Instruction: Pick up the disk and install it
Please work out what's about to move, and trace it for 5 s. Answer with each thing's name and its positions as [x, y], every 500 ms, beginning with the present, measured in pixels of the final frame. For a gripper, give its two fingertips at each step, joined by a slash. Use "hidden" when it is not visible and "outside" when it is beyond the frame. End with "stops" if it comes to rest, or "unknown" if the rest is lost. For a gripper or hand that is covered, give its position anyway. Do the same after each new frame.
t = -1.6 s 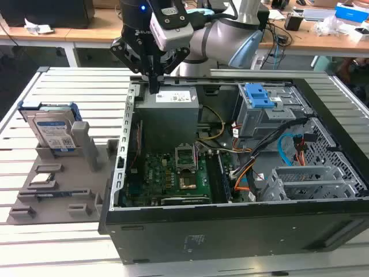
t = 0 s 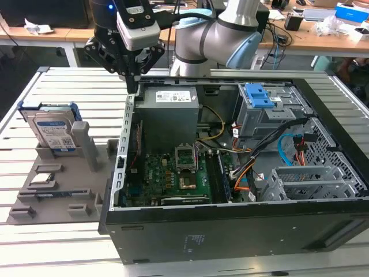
black two-finger robot gripper: [130, 93]/[135, 93] [125, 93]/[130, 93] [120, 93]/[125, 93] [115, 93]/[120, 93] [105, 93]/[110, 93] [98, 93]/[102, 93] [91, 93]/[96, 93] [85, 93]/[90, 93] [81, 93]/[85, 93] [76, 93]/[80, 93] [70, 93]/[74, 93]

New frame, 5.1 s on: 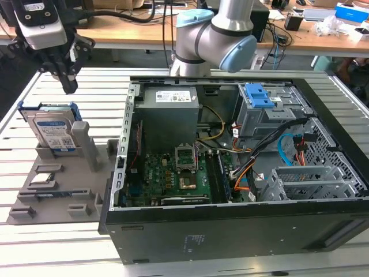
black two-finger robot gripper: [69, 93]/[73, 93] [61, 93]/[65, 93] [55, 93]/[59, 93] [50, 93]/[54, 93] [43, 93]/[47, 93] [37, 93]/[42, 93] [31, 93]/[35, 93] [24, 93]/[29, 93] [18, 93]/[22, 92] [12, 93]/[16, 92] [11, 93]/[15, 92]

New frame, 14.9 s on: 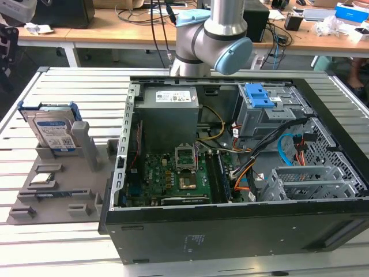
black two-finger robot gripper: [9, 92]/[12, 89] [9, 92]/[12, 89] [9, 92]/[11, 89] [8, 92]/[11, 89] [8, 92]/[11, 89] [8, 93]/[11, 89] [7, 94]/[12, 88] [6, 95]/[13, 87] [5, 96]/[14, 85] [4, 97]/[15, 84] [5, 93]/[16, 80]

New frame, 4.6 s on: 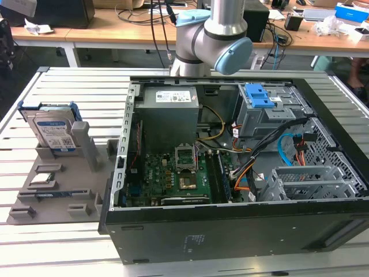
black two-finger robot gripper: [3, 97]/[15, 84] [5, 93]/[17, 80] [7, 88]/[18, 75] [8, 84]/[20, 71] [10, 85]/[21, 72] [11, 88]/[22, 74] [12, 90]/[23, 77] [14, 93]/[25, 79] [16, 96]/[27, 82] [19, 99]/[29, 85] [21, 102]/[32, 88]

